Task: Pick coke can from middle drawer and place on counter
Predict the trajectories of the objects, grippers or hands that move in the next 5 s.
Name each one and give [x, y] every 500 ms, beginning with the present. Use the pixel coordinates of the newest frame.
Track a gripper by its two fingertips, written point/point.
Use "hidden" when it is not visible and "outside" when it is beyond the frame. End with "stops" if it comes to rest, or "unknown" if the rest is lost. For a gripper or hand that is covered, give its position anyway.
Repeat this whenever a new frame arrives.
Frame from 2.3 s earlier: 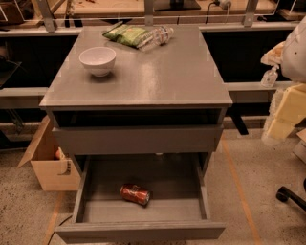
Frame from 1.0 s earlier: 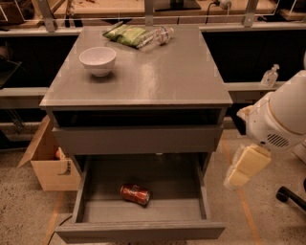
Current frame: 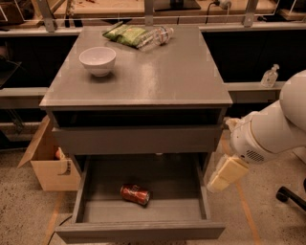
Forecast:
robot gripper with yellow fingers: [212, 189]/[227, 122] [203, 194]/[220, 129] [181, 205]/[200, 148] [165, 210]/[185, 158] [149, 215]/[169, 167] [148, 215]/[168, 167] [145, 212]/[165, 168] [140, 210]/[159, 170] [135, 207]/[152, 171] [131, 206]/[147, 173] [128, 209]/[143, 176]

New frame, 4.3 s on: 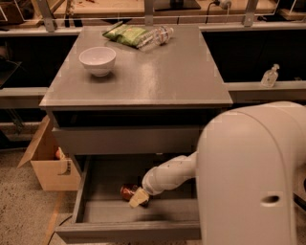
red coke can: [135, 194] [135, 194] [135, 194] [135, 194] [133, 194] [132, 193] [131, 189] [133, 183] [137, 178] [141, 174] [149, 171]
robot gripper with yellow fingers: [132, 205]/[148, 172] [129, 208]/[144, 175] [125, 211]/[141, 178] [124, 211]/[138, 181] [127, 204]/[134, 187] [127, 200]/[134, 185] [128, 196]/[134, 181] [130, 192]/[136, 175] [134, 188]/[139, 169] [138, 184]/[143, 165] [146, 182]/[152, 161]

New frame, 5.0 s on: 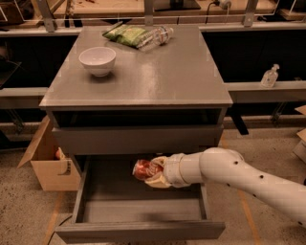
red coke can: [149, 171] [159, 158] [163, 145] [166, 135] [169, 123] [170, 110] [169, 98] [168, 88] [165, 83] [163, 81] [164, 78]
robot gripper with yellow fingers: [146, 182]/[152, 161] [155, 169]/[161, 148] [159, 157]/[166, 135] [162, 147]/[169, 124] [165, 135]/[171, 112] [166, 121]/[171, 98] [165, 110]/[169, 86] [164, 99]/[166, 76] [163, 93]/[162, 72] [162, 90]/[158, 70] [163, 87]/[158, 67]

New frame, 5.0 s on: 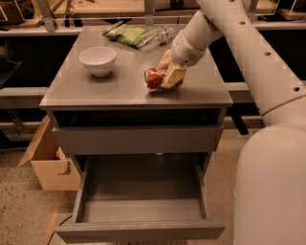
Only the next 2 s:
robot gripper with yellow fingers: [163, 87]/[158, 67] [161, 90]/[156, 68] [165, 95]/[156, 60] [171, 98]/[159, 50] [178, 98]/[169, 46]

